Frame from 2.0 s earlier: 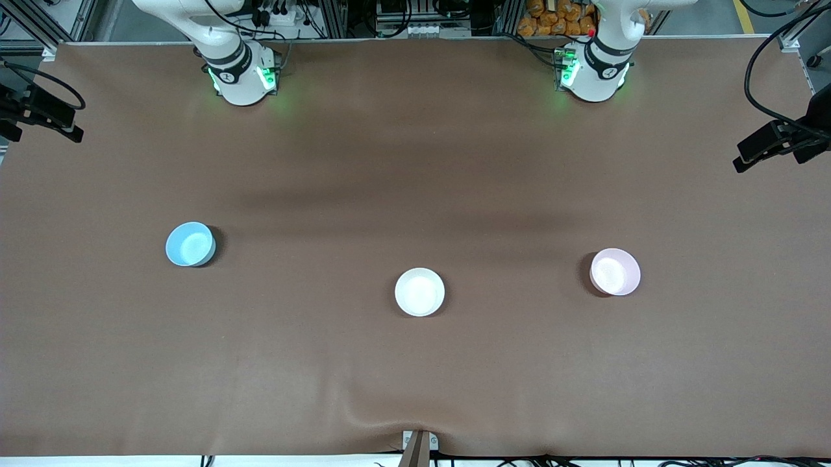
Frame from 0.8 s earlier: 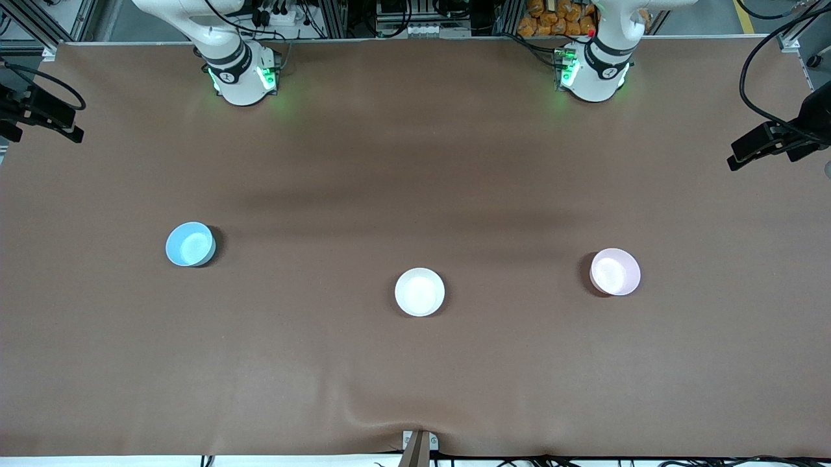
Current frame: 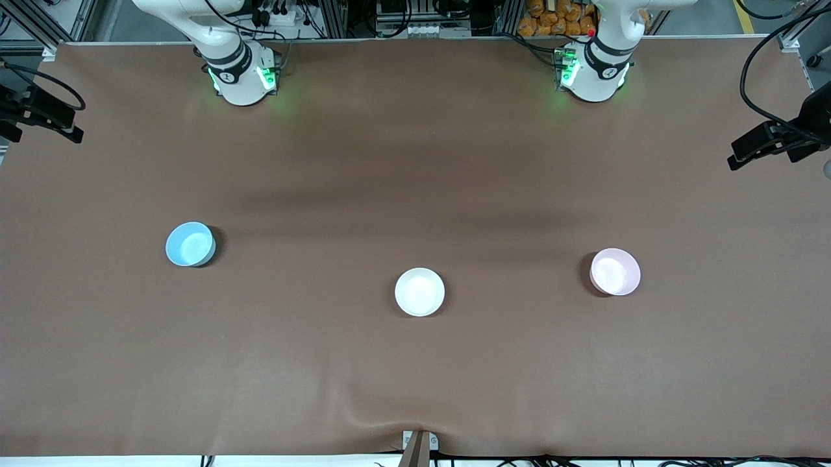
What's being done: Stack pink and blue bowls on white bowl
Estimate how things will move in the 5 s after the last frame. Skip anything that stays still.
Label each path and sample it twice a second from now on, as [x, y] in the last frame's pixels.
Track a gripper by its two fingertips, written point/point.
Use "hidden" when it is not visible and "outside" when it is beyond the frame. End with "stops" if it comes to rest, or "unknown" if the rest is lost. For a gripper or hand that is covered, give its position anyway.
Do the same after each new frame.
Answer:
robot's left gripper: [733, 166]/[788, 157] [734, 166]/[788, 158] [733, 166]/[787, 158] [729, 167]/[783, 159] [728, 167]/[782, 159] [728, 167]/[781, 159] [726, 167]/[779, 159] [724, 167]/[777, 159] [725, 166]/[779, 159] [737, 167]/[790, 158] [759, 168]/[814, 162]

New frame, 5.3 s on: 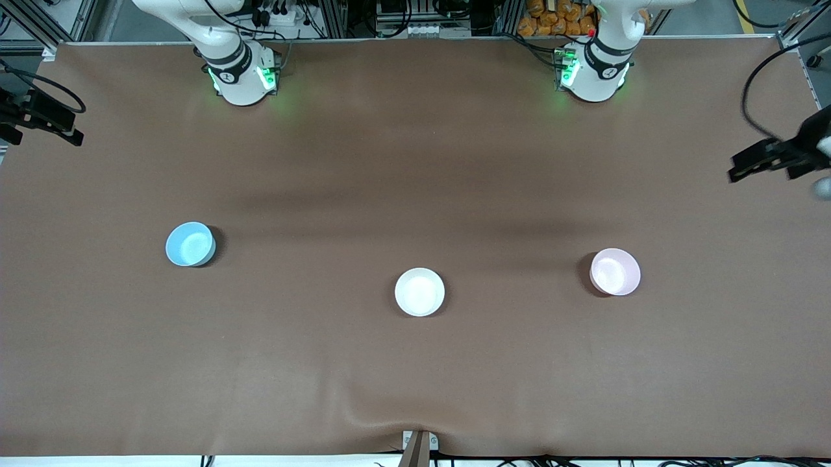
pink bowl: [614, 272] [614, 272] [614, 272] [614, 272] [613, 272] [594, 270] [518, 260] [473, 264] [437, 272] [421, 280] [420, 286]
robot's left gripper: [733, 178]/[786, 174] [682, 234]/[727, 231] [647, 275]/[686, 273] [630, 278]/[657, 276] [625, 270]/[641, 269] [620, 269]/[622, 269] [539, 259]/[540, 259] [467, 248]/[468, 247] [440, 261]/[441, 260] [441, 272]/[442, 272] [438, 274]/[439, 274]
robot's right gripper: [23, 140]/[79, 140] [22, 140]/[79, 141] [23, 141]/[79, 142] [23, 141]/[80, 142] [23, 141]/[80, 142] [23, 141]/[80, 142] [23, 141]/[79, 142] [21, 142]/[78, 143] [15, 143]/[72, 145] [23, 175]/[73, 180] [62, 206]/[104, 212]

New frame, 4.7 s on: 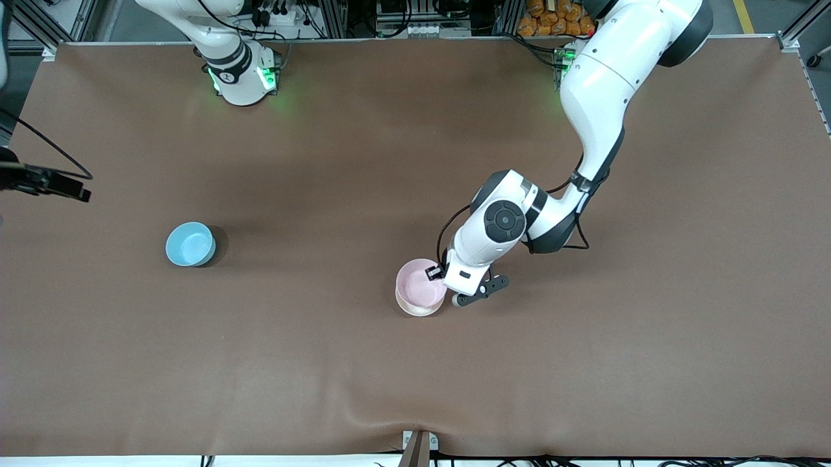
blue bowl: [191, 244] [191, 244] [191, 244] [191, 244] [191, 244] [189, 252] [190, 248] [247, 253] [315, 263] [365, 276] [393, 284]
robot's left gripper: [440, 274]/[441, 273] [438, 275]/[439, 275] [439, 286]/[460, 276] [575, 262]/[618, 244] [692, 209]/[743, 192] [731, 182]/[787, 169] [749, 161]/[807, 150] [738, 166]/[795, 156] [730, 176]/[786, 167] stops
robot's right gripper: [39, 189]/[85, 195] [72, 212]/[111, 218] [98, 226]/[133, 231] [131, 241]/[156, 245] [158, 249]/[172, 251] [165, 251]/[166, 251] [168, 243]/[168, 243] [209, 248]/[209, 249] [289, 247]/[289, 247] [361, 259]/[362, 259] [384, 268]/[384, 269]

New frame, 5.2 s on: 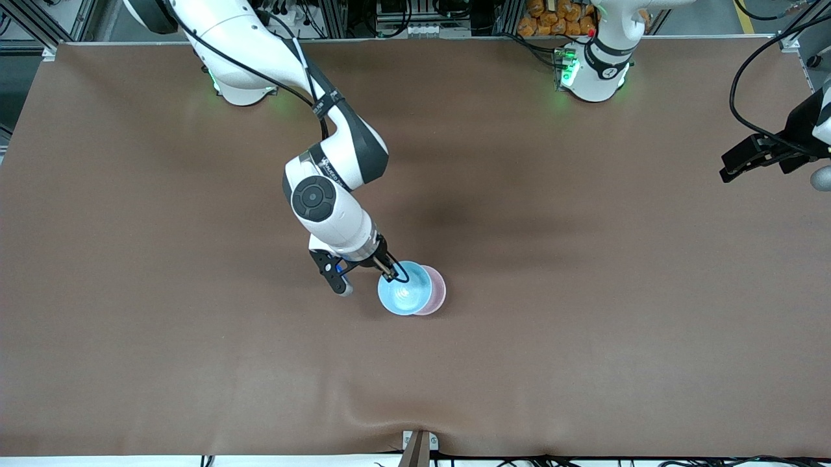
robot's left gripper: [726, 178]/[780, 169] [726, 179]/[781, 170] [724, 180]/[778, 171] [723, 181]/[776, 172] [723, 182]/[777, 173] [722, 182]/[776, 174] [720, 178]/[775, 170] [721, 171]/[776, 163] [713, 170]/[768, 162] stops
robot's right gripper: [389, 268]/[390, 269] [395, 270]/[396, 270] [404, 268]/[404, 269] [405, 266]/[406, 268] [387, 264]/[403, 285] [331, 255]/[358, 284] [217, 231]/[254, 256] [99, 213]/[143, 226] [44, 166]/[95, 171] [43, 142]/[96, 145] [38, 146]/[93, 150]

